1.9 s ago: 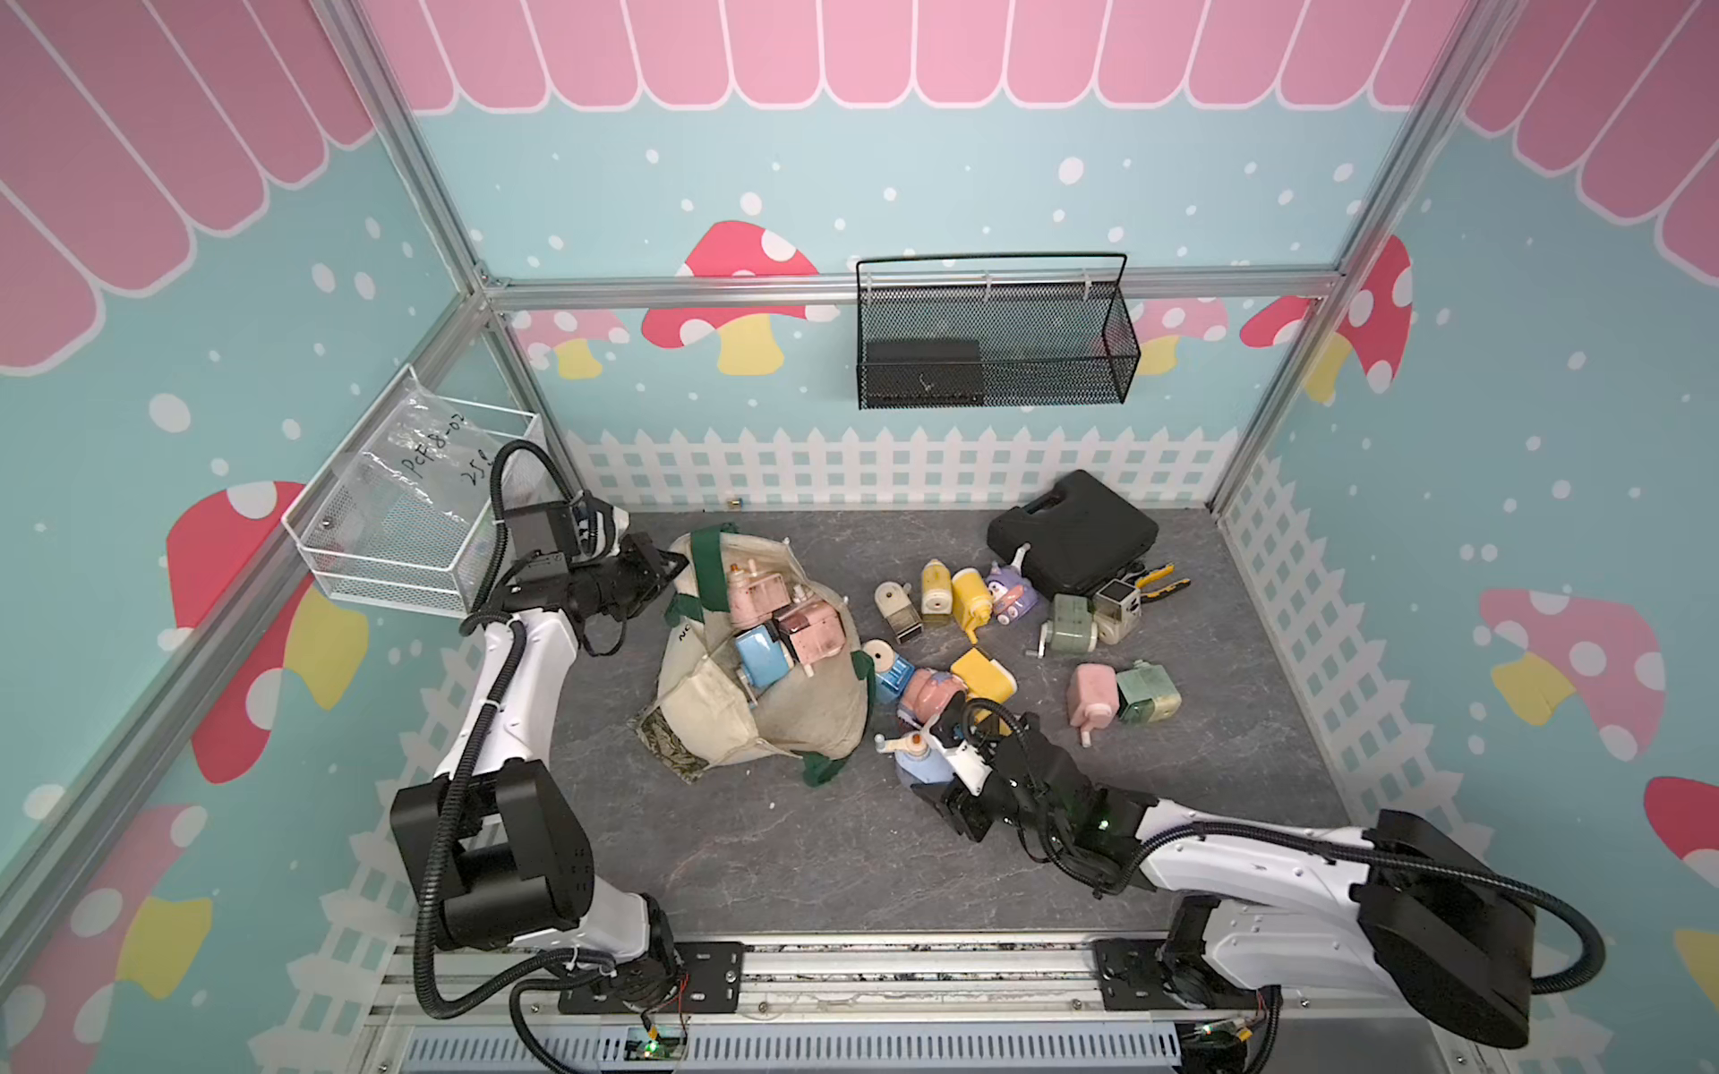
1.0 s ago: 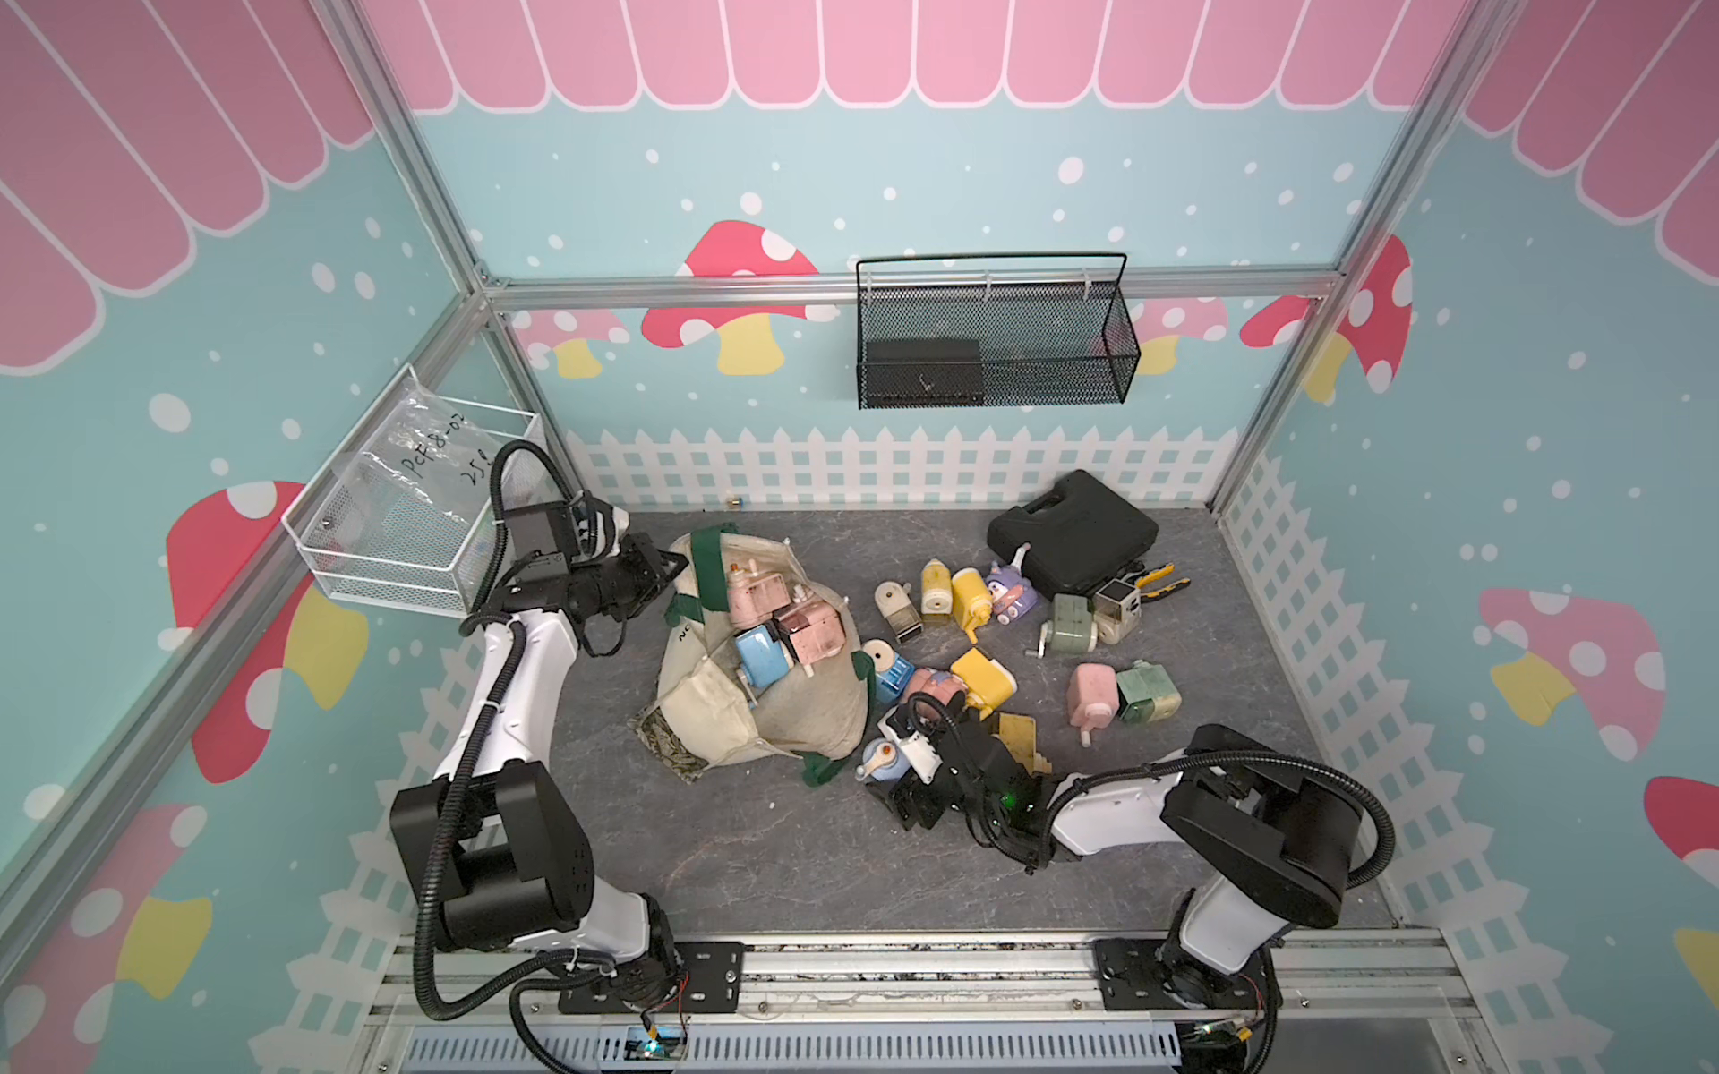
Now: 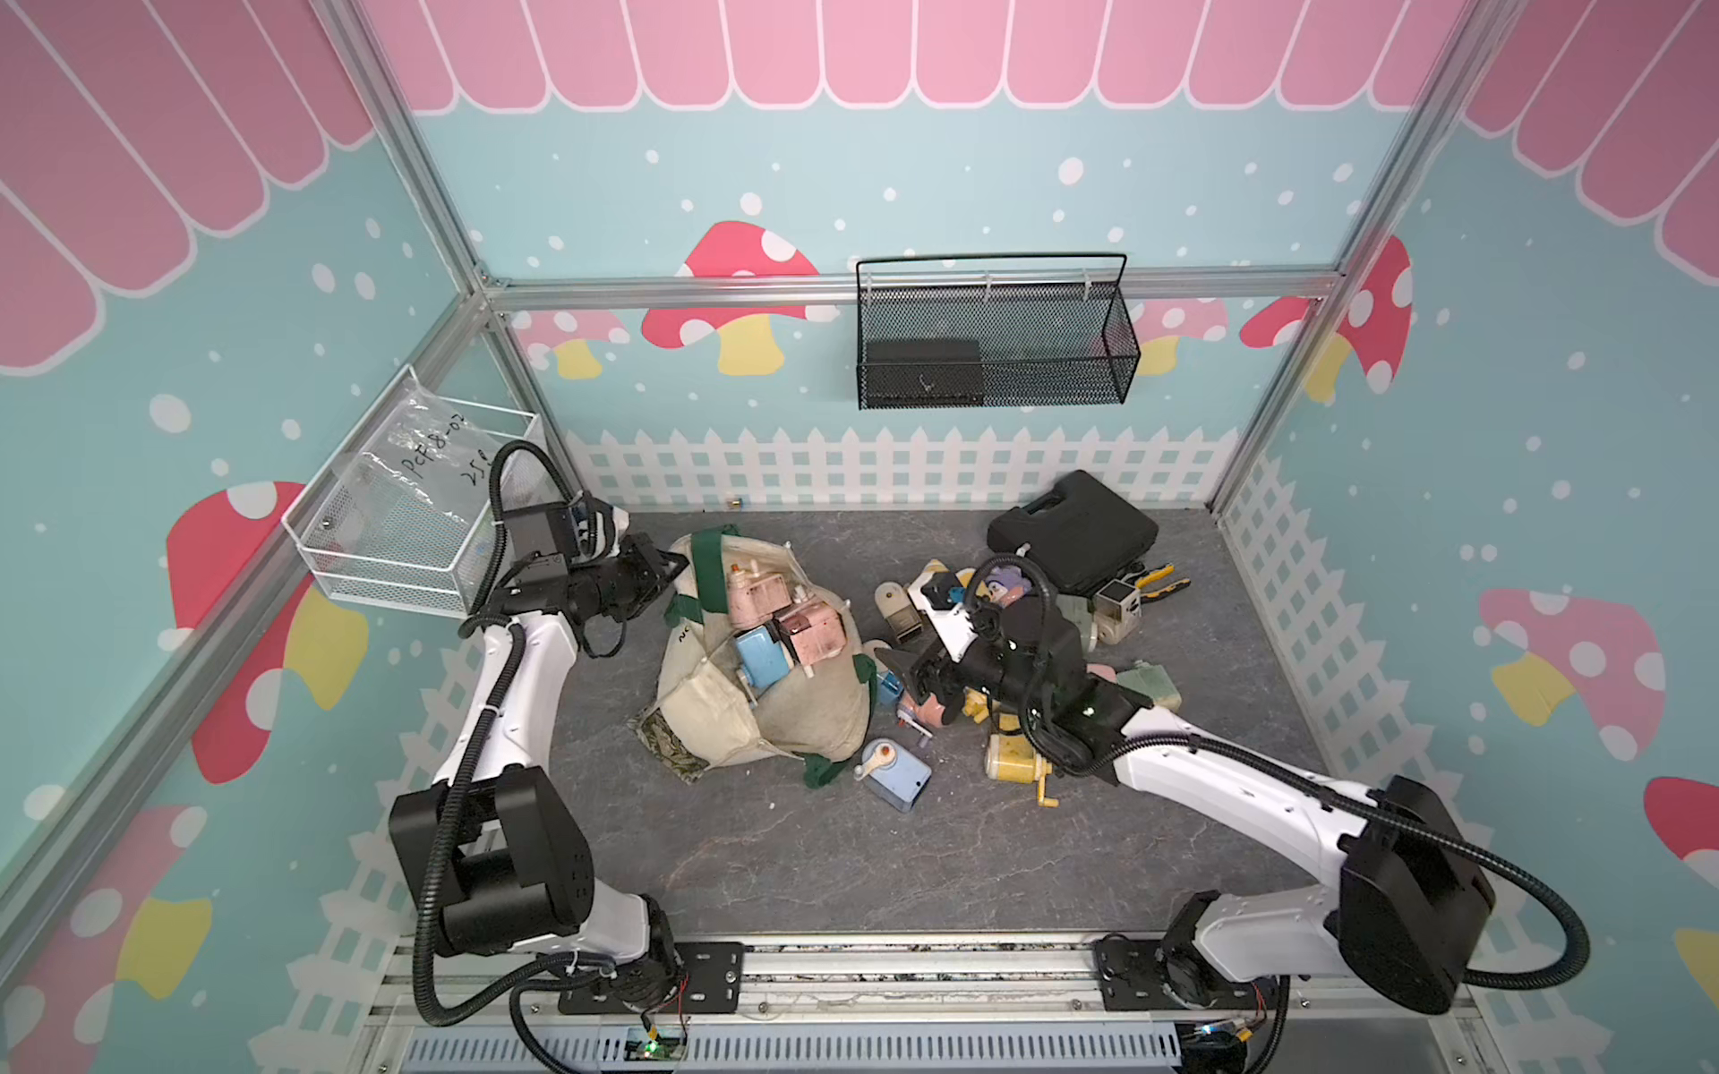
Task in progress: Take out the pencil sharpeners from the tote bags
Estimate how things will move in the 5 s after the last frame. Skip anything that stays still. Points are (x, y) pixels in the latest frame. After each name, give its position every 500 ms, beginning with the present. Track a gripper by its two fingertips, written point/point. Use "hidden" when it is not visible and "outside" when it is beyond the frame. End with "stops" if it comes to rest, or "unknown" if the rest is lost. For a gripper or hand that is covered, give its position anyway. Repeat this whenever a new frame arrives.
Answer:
pink boxy pencil sharpener: (811, 634) (811, 634) (799, 654) (787, 674) (800, 677) hidden hidden hidden hidden (782, 695) (779, 700)
bright blue pencil sharpener: (763, 655) (763, 655) (751, 658) (739, 661) (731, 669) stops
pink boxy pencil sharpener: (744, 601) (744, 601) (749, 599) (755, 596) (803, 636) hidden (803, 636) (803, 636) (803, 636) hidden hidden
robot's left gripper: (685, 562)/(685, 562) (685, 563)/(685, 563) (688, 554)/(688, 554) (708, 516)/(708, 516) (709, 563)/(709, 563) stops
robot's right gripper: (876, 651)/(917, 607) (828, 635)/(858, 603) (830, 643)/(832, 641) (805, 690)/(806, 688) (823, 663)/(850, 625) (743, 704)/(766, 658) (766, 708)/(786, 658) (776, 707)/(790, 651) (777, 689)/(792, 647) (770, 696)/(787, 654) (754, 713)/(774, 667)

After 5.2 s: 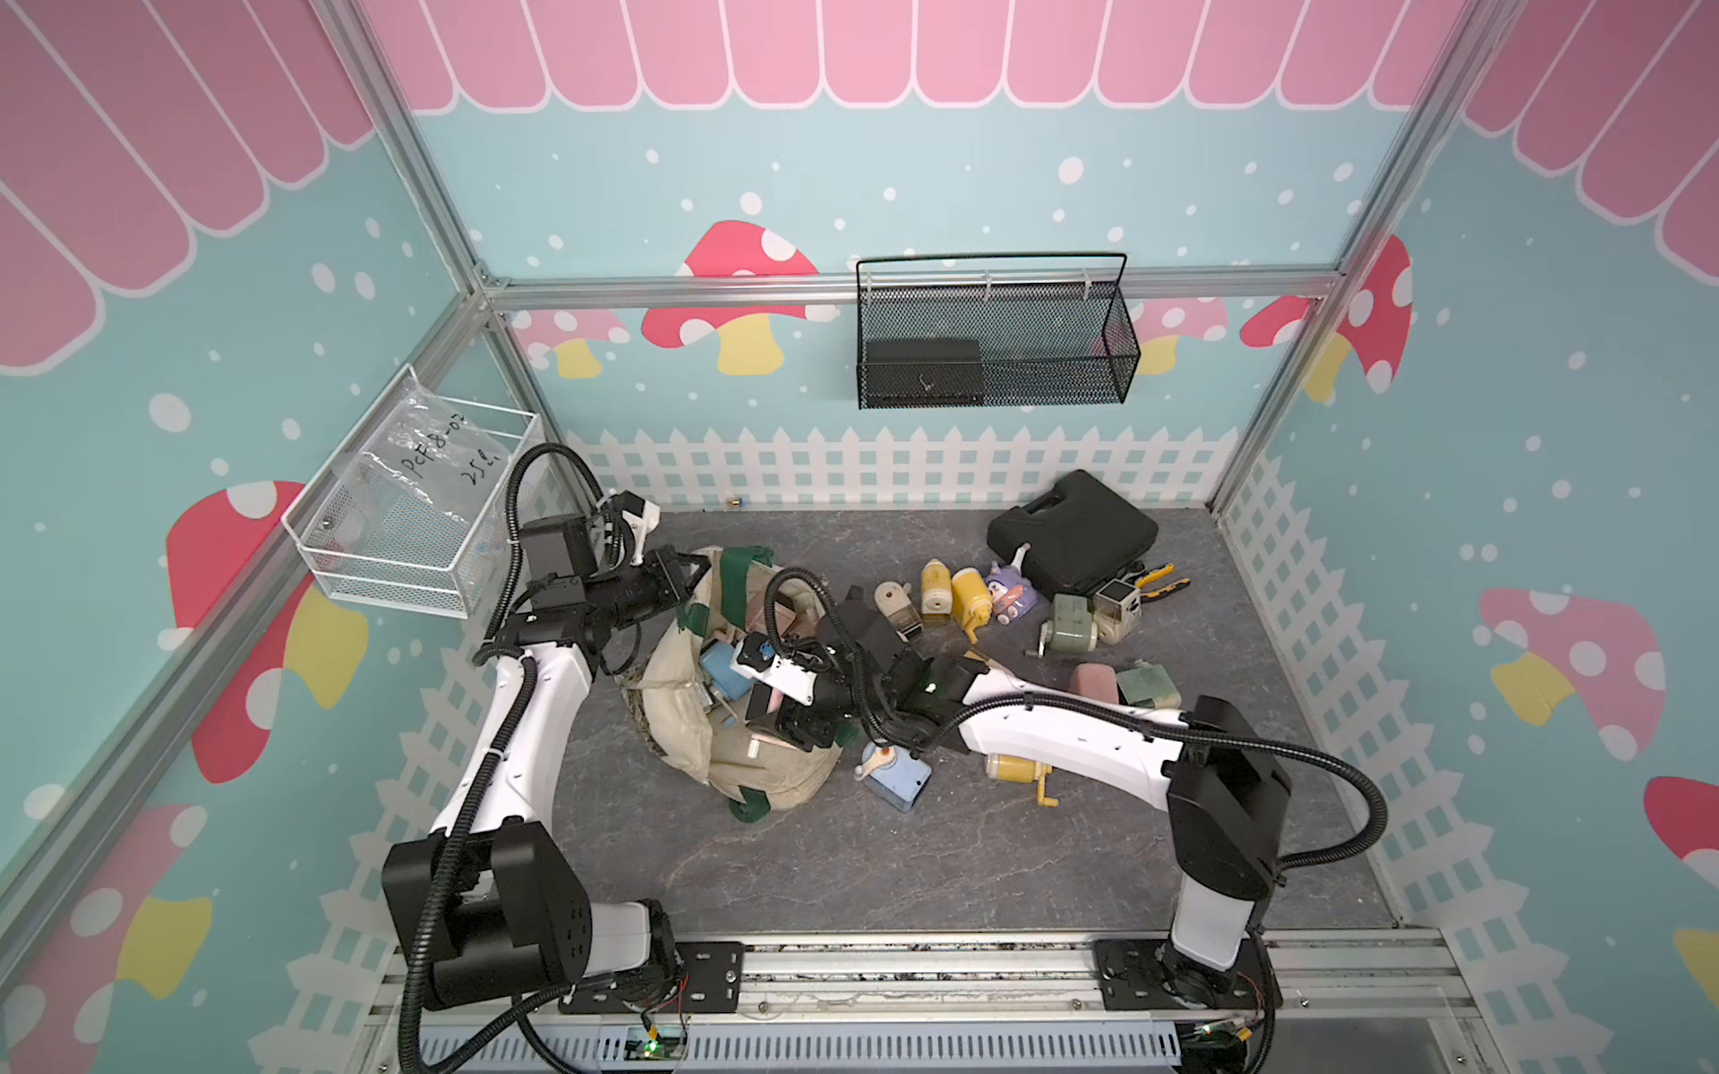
pink boxy pencil sharpener: (776, 703) (822, 723) (888, 749) (953, 775) (954, 790) (962, 800) stops
robot's right gripper: (750, 723)/(768, 674) (828, 758)/(846, 704) (924, 790)/(950, 746) (941, 776)/(972, 744) (928, 786)/(956, 755) (905, 765)/(938, 725) (878, 712)/(906, 668) (761, 722)/(783, 675) (716, 714)/(745, 679) (698, 682)/(737, 649) (699, 669)/(734, 642)

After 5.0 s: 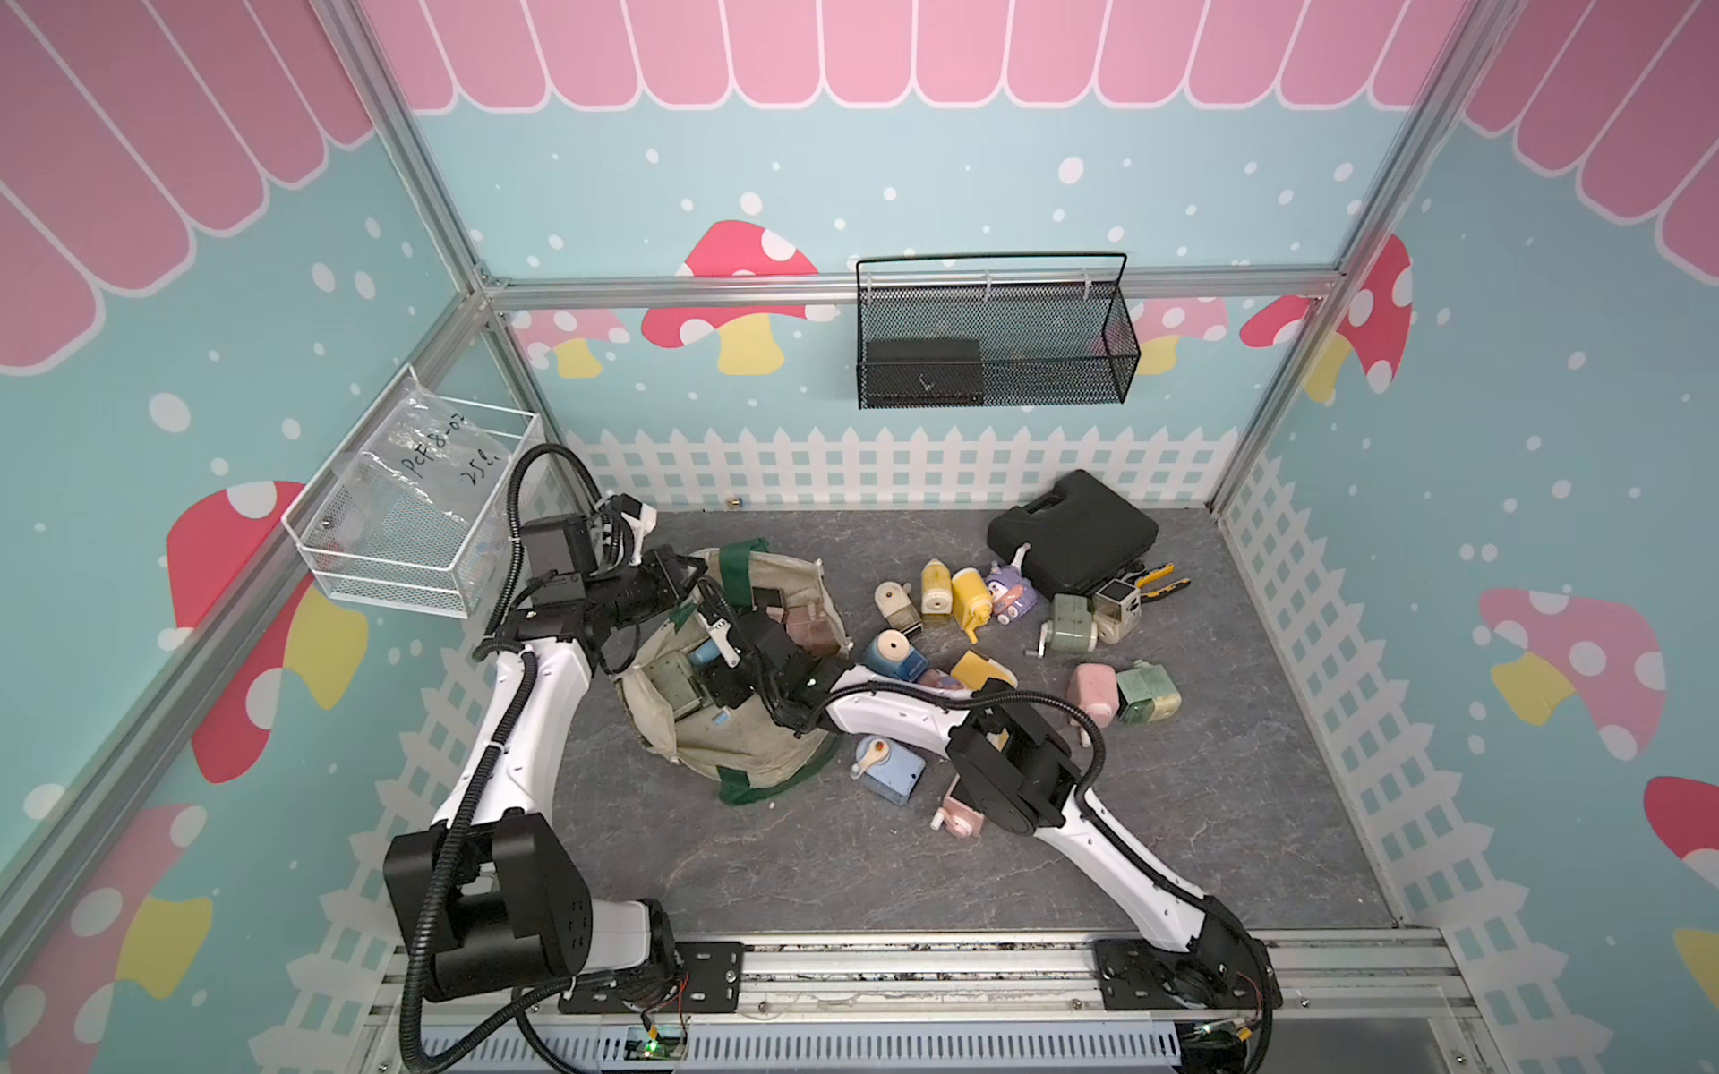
bright blue pencil sharpener: (714, 661) (714, 661) (718, 659) (730, 657) (797, 672) (938, 717) (1024, 748) (1026, 760) (1028, 771) stops
olive green pencil sharpener: (677, 687) (677, 687) (685, 690) (707, 690) stops
yellow boxy pencil sharpener: (983, 677) (983, 677) (983, 677) (983, 677) (983, 677) (983, 680) (981, 677) (975, 663) (969, 650) stops
yellow sharpener with crank: (1015, 757) (1015, 757) (1015, 757) (1015, 757) (1015, 757) hidden hidden hidden (983, 706) stops
robot's right gripper: (697, 669)/(733, 642) (701, 667)/(734, 642) (708, 678)/(736, 653) (704, 666)/(730, 635) (773, 680)/(797, 641) (969, 707)/(1005, 688) (1011, 749)/(1050, 741) (1007, 756)/(1045, 750) (995, 738)/(1047, 725) (899, 671)/(942, 637) (736, 673)/(777, 636)

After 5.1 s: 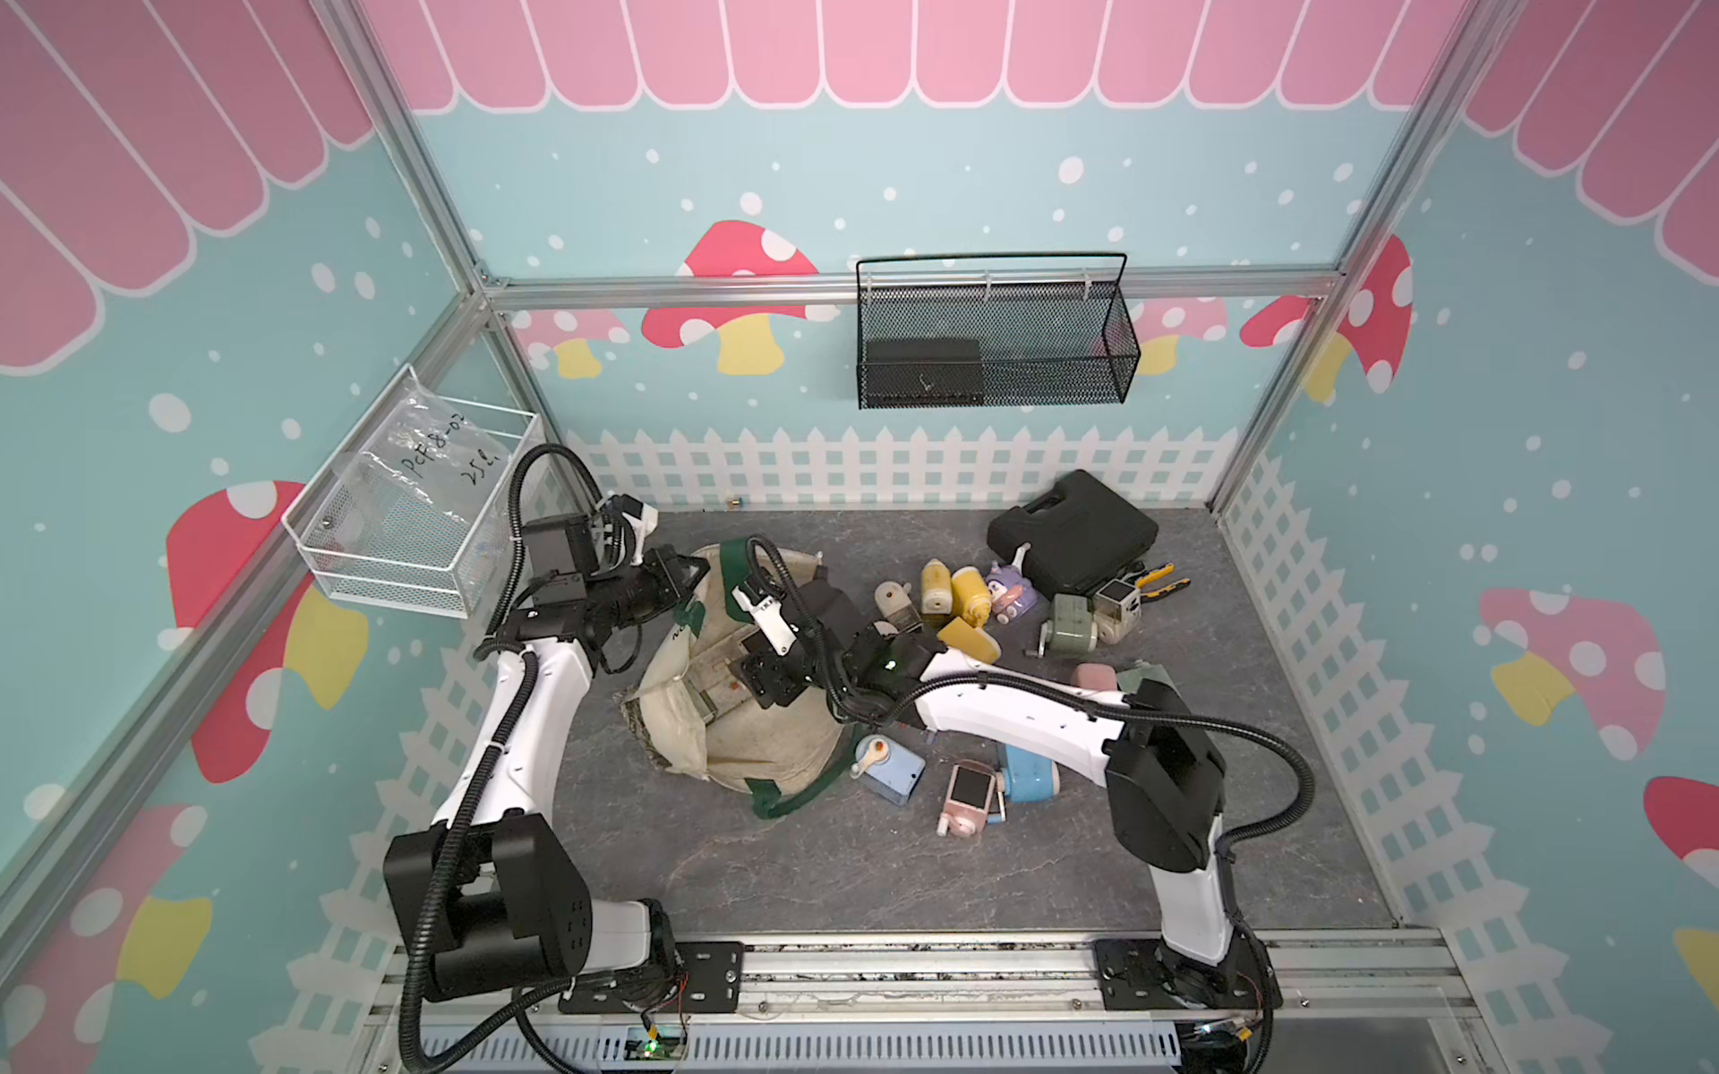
pink boxy pencil sharpener: (760, 652) (760, 652) (760, 652) (754, 668) (801, 646) (940, 651) (1008, 667) (1053, 682) (1041, 675) (1037, 669) hidden
robot's right gripper: (732, 667)/(776, 632) (725, 661)/(773, 629) (739, 665)/(777, 640) (738, 668)/(770, 645) (778, 648)/(811, 618) (921, 659)/(959, 628) (1053, 695)/(1098, 687) (1040, 666)/(1081, 663) (1026, 662)/(1065, 659) (1016, 667)/(1066, 661) (1002, 598)/(1056, 586)

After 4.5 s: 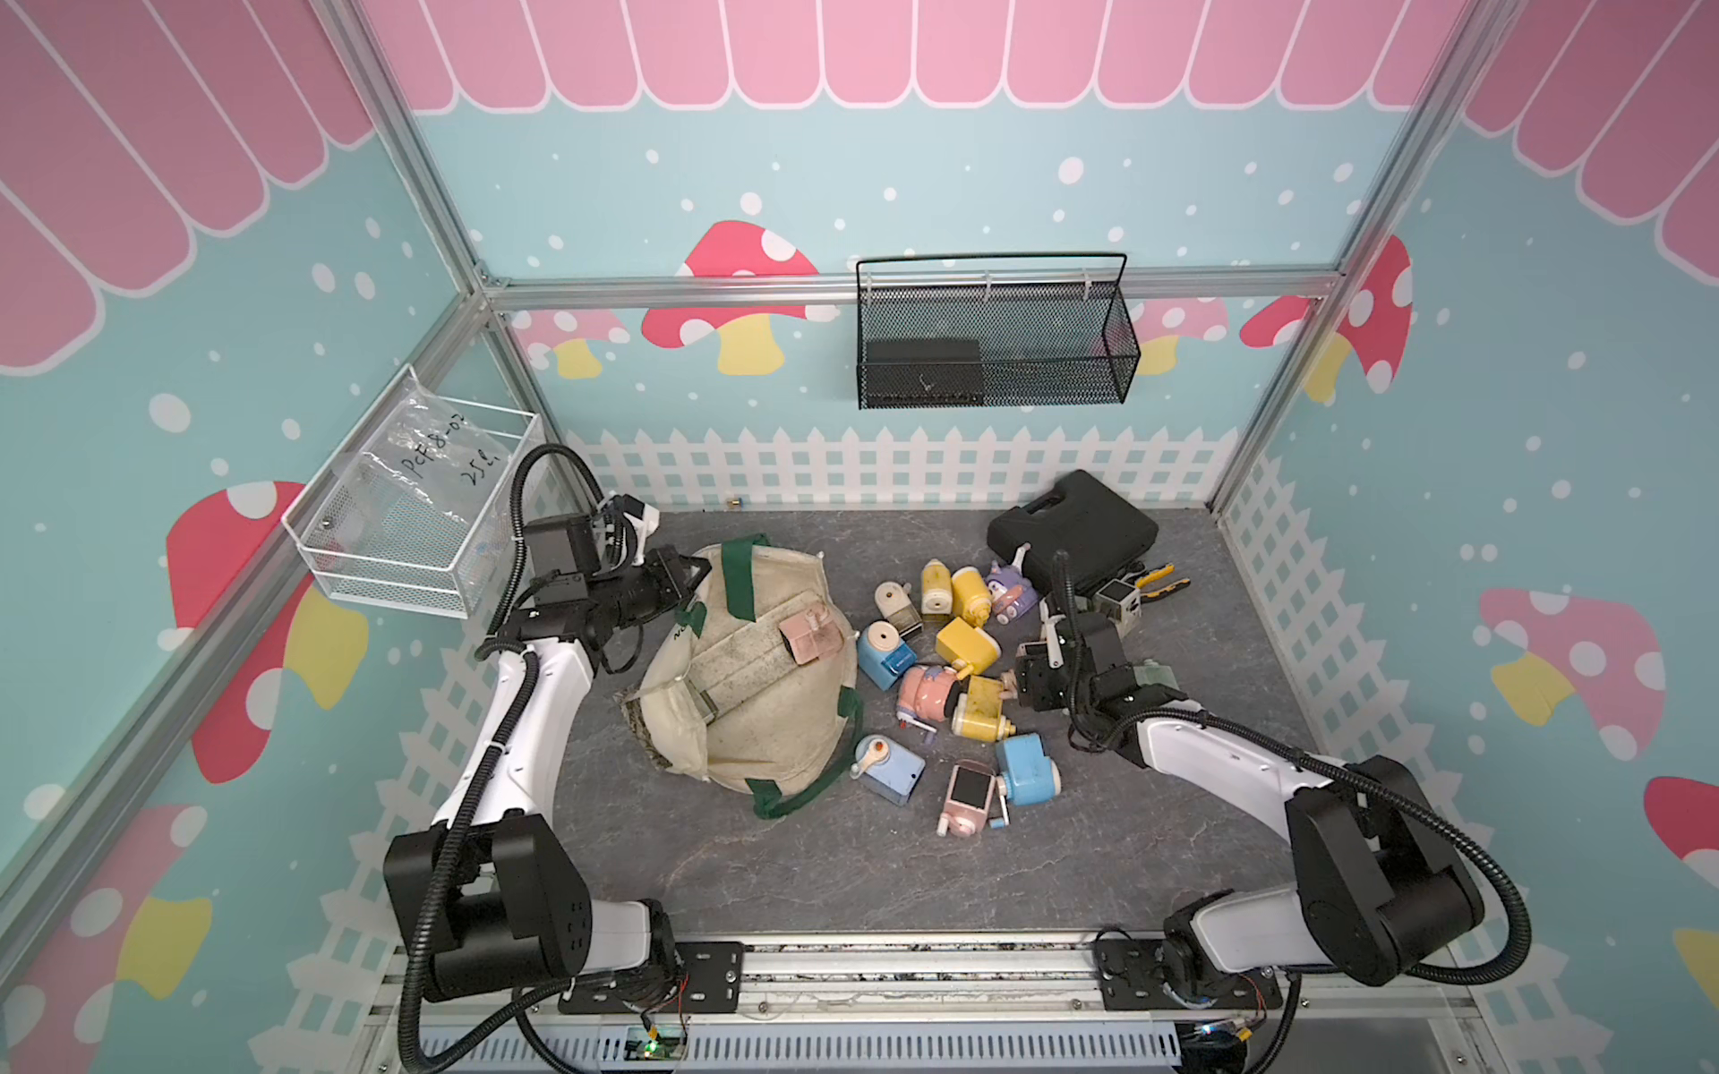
robot's right gripper: (1016, 667)/(1066, 661) (1002, 598)/(1055, 586) (772, 686)/(811, 647) (765, 661)/(798, 639) (788, 631)/(822, 618) (800, 628)/(820, 621) (807, 618)/(808, 617) (808, 612)/(809, 611) (762, 611)/(763, 609) (786, 603)/(814, 589) (774, 614)/(810, 598)

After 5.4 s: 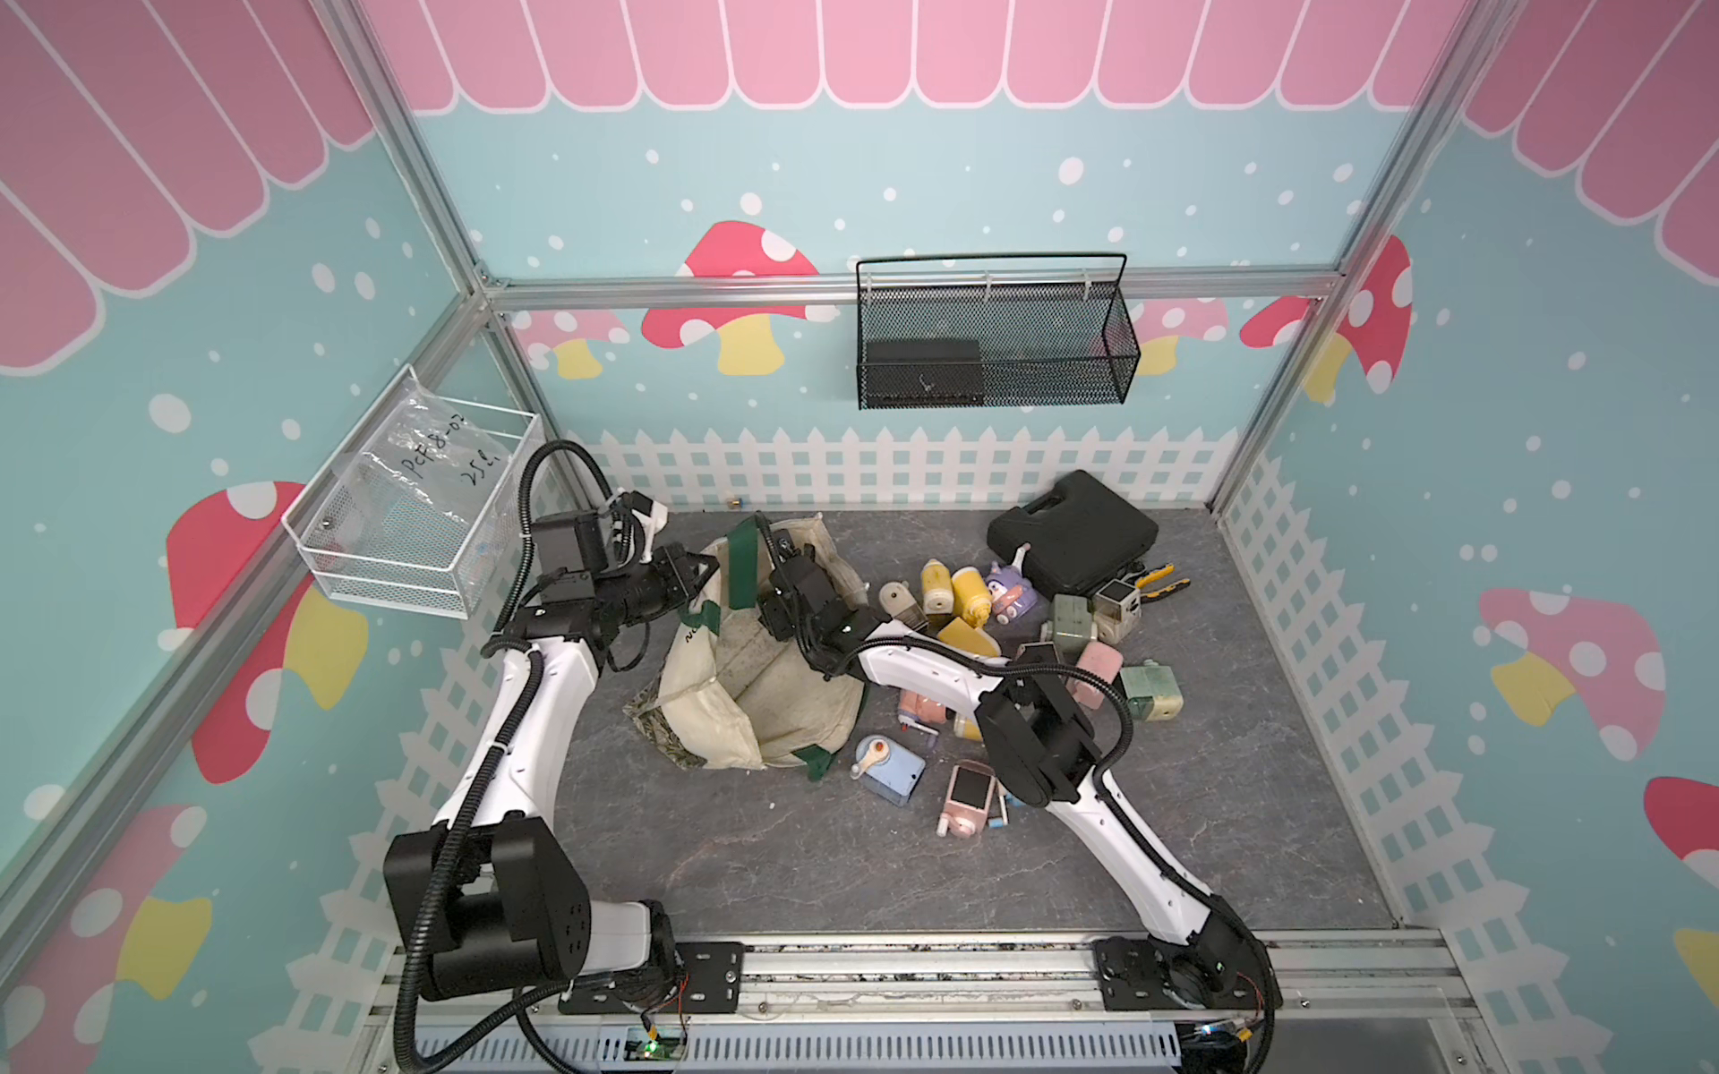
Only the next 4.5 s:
pink boxy pencil sharpener: hidden hidden (771, 601) (772, 595) (786, 583) (800, 575) hidden (764, 622) (791, 606) (823, 600)
robot's left gripper: (715, 564)/(715, 564) (720, 564)/(720, 564) (720, 564)/(720, 564) (719, 564)/(719, 564) (738, 568)/(738, 568) (753, 597)/(753, 597) (761, 605)/(761, 605) (715, 601)/(715, 601) (723, 573)/(723, 573) (769, 554)/(769, 554)
robot's right gripper: (765, 592)/(803, 578) (762, 577)/(785, 568) (763, 577)/(765, 576) (778, 571)/(792, 563) (751, 640)/(793, 634) (746, 598)/(778, 612) (725, 603)/(742, 610) (763, 610)/(778, 613) (835, 665)/(851, 658) (768, 714)/(789, 687)

